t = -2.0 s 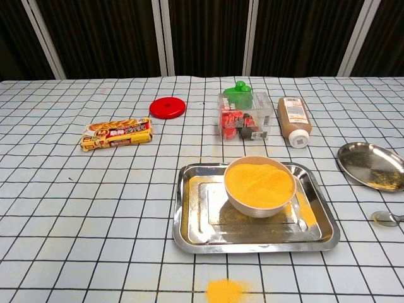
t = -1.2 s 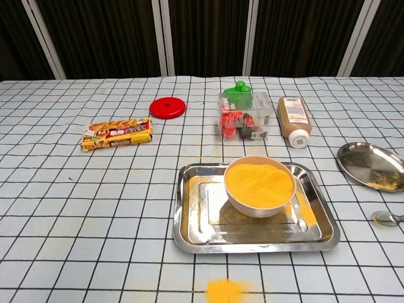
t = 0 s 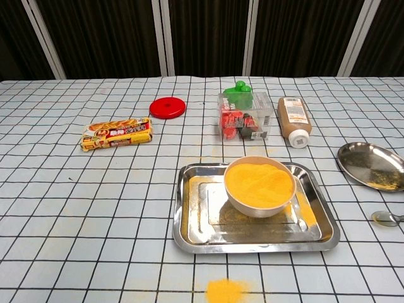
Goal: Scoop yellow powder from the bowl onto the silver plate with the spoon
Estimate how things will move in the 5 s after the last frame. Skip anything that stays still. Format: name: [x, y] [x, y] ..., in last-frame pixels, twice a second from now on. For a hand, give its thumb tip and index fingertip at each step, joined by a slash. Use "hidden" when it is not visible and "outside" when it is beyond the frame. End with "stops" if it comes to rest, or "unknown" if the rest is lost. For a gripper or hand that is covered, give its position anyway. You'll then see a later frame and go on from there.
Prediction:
clear plastic spoon: [396, 219] [396, 219] [396, 219] [396, 219] [396, 218] [394, 213] [390, 197] [380, 179] [332, 179] [315, 170] [306, 177]
right robot hand: outside outside outside outside outside outside outside [403, 182]/[403, 170] [359, 182]/[355, 174] [340, 173]/[338, 165] [332, 179]/[330, 172]

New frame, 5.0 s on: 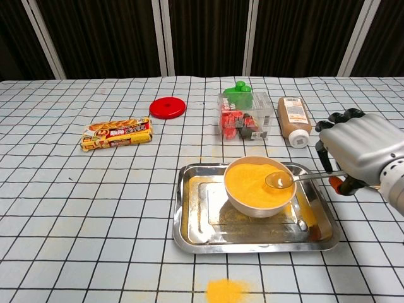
clear plastic spoon: [306, 177] [296, 178] [288, 180] stops
right robot hand: [332, 179]/[330, 172] [323, 181]/[320, 172] [313, 179]/[305, 165] [317, 180]/[296, 149] [328, 184]/[308, 166] [324, 188]/[307, 174] [314, 188]/[299, 168] [312, 184]/[304, 172] [313, 186]/[306, 175] [312, 187]/[306, 176] [310, 188]/[303, 178]

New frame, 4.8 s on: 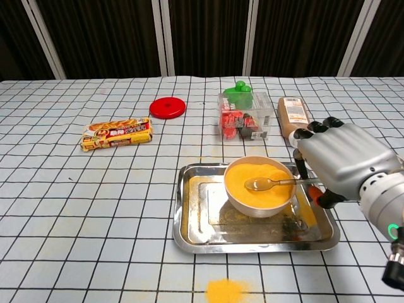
clear plastic spoon: [286, 182] [286, 182] [286, 182] [286, 183] [286, 182] [285, 177] [277, 170] [273, 163] [281, 163] [290, 172] [284, 174]
right robot hand: [311, 189]/[305, 177] [307, 187]/[300, 178] [307, 185]/[301, 179] [306, 184]/[302, 180] [306, 175]/[301, 176] [303, 162]/[299, 168] [296, 155]/[293, 163] [290, 146]/[286, 151] [296, 145]/[291, 146] [303, 155]/[298, 154] [297, 159]/[292, 157]

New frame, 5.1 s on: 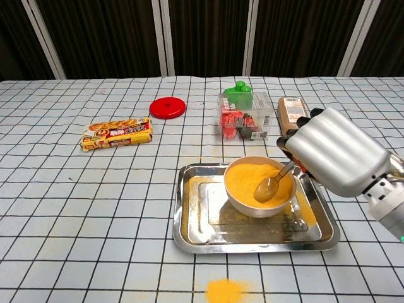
clear plastic spoon: [282, 174] [276, 158] [292, 166] [293, 174] [284, 166] [285, 153] [290, 157] [299, 168] [294, 169] [286, 169] [284, 163]
right robot hand: [295, 158]/[290, 156] [290, 143]/[285, 142] [304, 149]/[299, 149] [304, 159]/[300, 158] [295, 151]/[291, 151] [297, 138]/[294, 138] [304, 141]/[300, 141] [313, 152]/[309, 152] [308, 155]/[304, 154] [299, 157]/[295, 155] [297, 151]/[292, 149]

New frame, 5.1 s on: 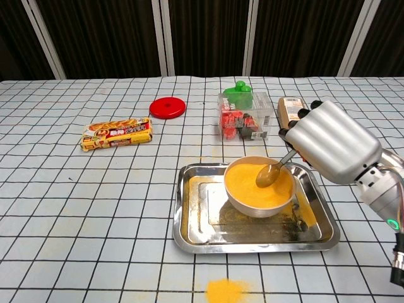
clear plastic spoon: [283, 161] [282, 154] [281, 140] [282, 141] [286, 151] [285, 154] [284, 147] [287, 143] [290, 148] [285, 162] [281, 168]
right robot hand: [297, 150]/[292, 147] [295, 143]/[290, 140] [295, 129]/[290, 125] [295, 130]/[290, 127] [299, 140]/[294, 137] [298, 141]/[295, 140] [298, 133]/[294, 132] [301, 129]/[296, 128] [305, 135]/[301, 135] [299, 150]/[295, 148] [294, 155]/[290, 154]

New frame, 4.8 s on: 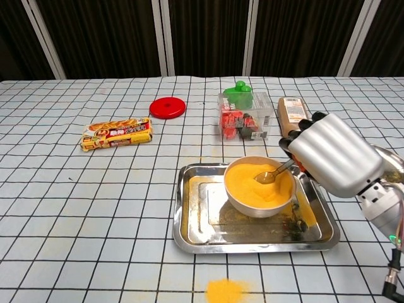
clear plastic spoon: [280, 169] [281, 166] [285, 161] [290, 166] [288, 168] [282, 157] [288, 153] [299, 155] [329, 127] [375, 133] [390, 152]
right robot hand: [295, 158]/[290, 156] [294, 151]/[290, 152] [297, 144]/[293, 144] [301, 149]/[297, 148] [299, 152]/[294, 150] [293, 142]/[289, 140] [300, 136]/[296, 135] [311, 136]/[307, 135] [343, 107]/[339, 110] [388, 117]/[386, 116] [403, 139]/[401, 136]

